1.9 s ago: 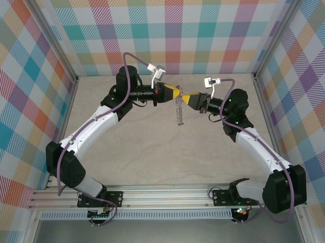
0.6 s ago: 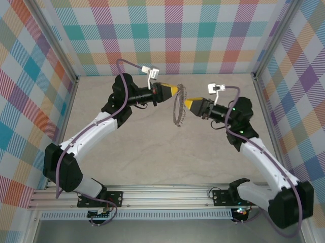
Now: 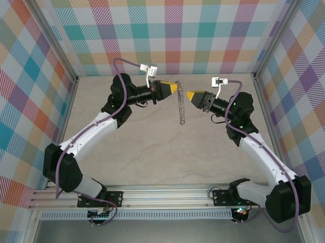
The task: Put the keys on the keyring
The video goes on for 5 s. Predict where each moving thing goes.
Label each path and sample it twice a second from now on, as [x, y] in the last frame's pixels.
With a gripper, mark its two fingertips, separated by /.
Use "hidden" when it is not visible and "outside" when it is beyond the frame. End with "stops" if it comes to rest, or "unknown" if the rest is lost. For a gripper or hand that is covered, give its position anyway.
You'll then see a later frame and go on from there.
large metal keyring holder: [181, 102] [176, 104] [176, 104] [179, 104] [179, 104] [179, 104] [179, 104] [179, 104] [178, 104] [175, 104] [175, 105]
robot's right gripper: [188, 93]/[189, 92] [185, 86]/[186, 85] [181, 88]/[181, 87] [180, 90]/[182, 89] [188, 89]/[189, 88] [184, 88]/[185, 87] [184, 88]/[185, 87] [181, 88]/[181, 87] stops

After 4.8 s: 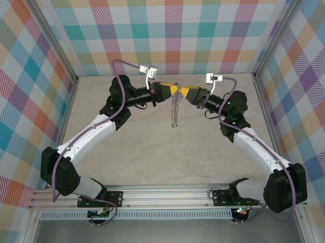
large metal keyring holder: [175, 105] [175, 105] [176, 104] [178, 105] [179, 107] [181, 108] stops
key with purple tag: [180, 96] [179, 97] [179, 98] [180, 99] [181, 101] [182, 102] [181, 102] [181, 102] [181, 102] [182, 101] [184, 101]
robot's left gripper: [177, 88]/[177, 88] [177, 88]/[177, 88] [176, 87]/[177, 87] [164, 82]/[169, 87] [172, 83]/[174, 86] [176, 91]/[176, 93] [176, 91]/[177, 93] [179, 93]/[179, 95] [181, 96]/[181, 96] [182, 94]/[182, 94] [176, 85]/[177, 89]

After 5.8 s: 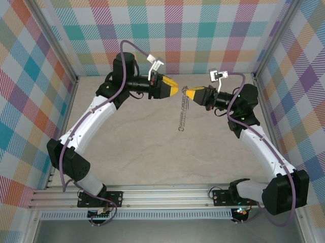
large metal keyring holder: [183, 108] [183, 106] [182, 107] [182, 108] [182, 107] [185, 107] [188, 106] [188, 105] [184, 105] [180, 104] [176, 102]
key with purple tag: [187, 102] [186, 101] [186, 101] [186, 101] [186, 101] [188, 100] [191, 98] [191, 96] [188, 98] [185, 98] [181, 99]
robot's left gripper: [178, 87]/[178, 90] [181, 89]/[182, 93] [182, 89]/[182, 92] [183, 89]/[184, 93] [184, 91]/[184, 92] [185, 91]/[185, 91] [187, 89]/[187, 89] [187, 87]/[187, 87] [187, 87]/[187, 87] [185, 86]/[186, 86] [184, 86]/[184, 86]
robot's right gripper: [187, 92]/[187, 92] [186, 91]/[186, 91] [186, 91]/[186, 91] [185, 91]/[185, 91] [185, 91]/[185, 91] [186, 91]/[186, 90] [197, 96]/[198, 93] [190, 101]/[192, 98] [186, 98]/[188, 97] [185, 99]/[185, 99] [182, 101]/[182, 101]

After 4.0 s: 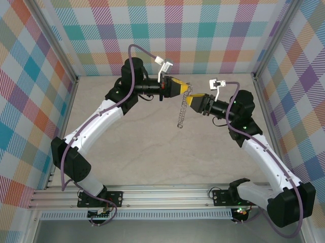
large metal keyring holder: [184, 105] [180, 104] [176, 102] [177, 101] [177, 100] [175, 98] [180, 99] [177, 98] [177, 99] [178, 102] [179, 104]
key with purple tag: [188, 98] [185, 98] [181, 99] [183, 96] [183, 93] [183, 90] [182, 92] [181, 92] [182, 92] [184, 94] [185, 96]
robot's left gripper: [187, 87]/[187, 87] [186, 86]/[186, 86] [184, 86]/[184, 86] [184, 86]/[184, 86] [183, 83]/[183, 83] [180, 81]/[180, 81] [180, 81]/[180, 81] [180, 81]/[180, 81] [180, 81]/[180, 81] [179, 82]/[180, 82] [168, 76]/[174, 79]
robot's right gripper: [186, 98]/[188, 97] [185, 99]/[185, 99] [182, 101]/[182, 101] [179, 106]/[181, 104] [191, 92]/[194, 91] [187, 83]/[189, 83] [183, 81]/[185, 81] [182, 81]/[183, 81] [182, 80]/[182, 80] [182, 81]/[182, 81] [187, 86]/[187, 86]

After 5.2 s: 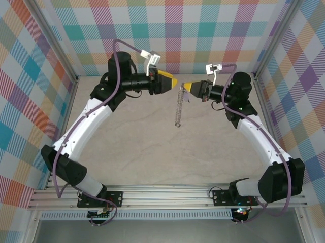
robot's left gripper: [173, 77]/[176, 81] [176, 88]/[179, 90] [178, 88]/[180, 90] [179, 88]/[180, 89] [181, 89]/[181, 89] [182, 89]/[182, 89] [185, 91]/[185, 91] stops
robot's right gripper: [185, 85]/[185, 85] [183, 87]/[183, 87] [183, 87]/[183, 87] [182, 87]/[182, 87] [182, 87]/[182, 87] [183, 86]/[183, 86] [191, 82]/[193, 81] [196, 92]/[200, 92] [193, 96]/[196, 95] [185, 100]/[188, 98] [186, 101]/[189, 99]

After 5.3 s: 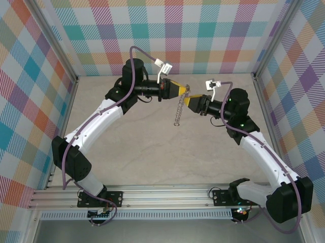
large metal keyring holder: [181, 105] [177, 110] [170, 107] [176, 104] [181, 103] stops
key with purple tag: [185, 98] [182, 99] [178, 99] [183, 96] stops
robot's left gripper: [185, 90]/[185, 90] [185, 89]/[185, 89] [182, 89]/[182, 89] [182, 87]/[182, 87] [181, 87]/[181, 87] [180, 84]/[180, 84] stops
robot's right gripper: [185, 99]/[187, 98] [183, 101]/[183, 101] [176, 102]/[176, 102] [184, 108]/[186, 106] [192, 94]/[196, 93] [185, 86]/[188, 86] [185, 93]/[185, 93] [185, 94]/[185, 94] [196, 90]/[200, 88] [190, 86]/[199, 85] [188, 86]/[192, 85]

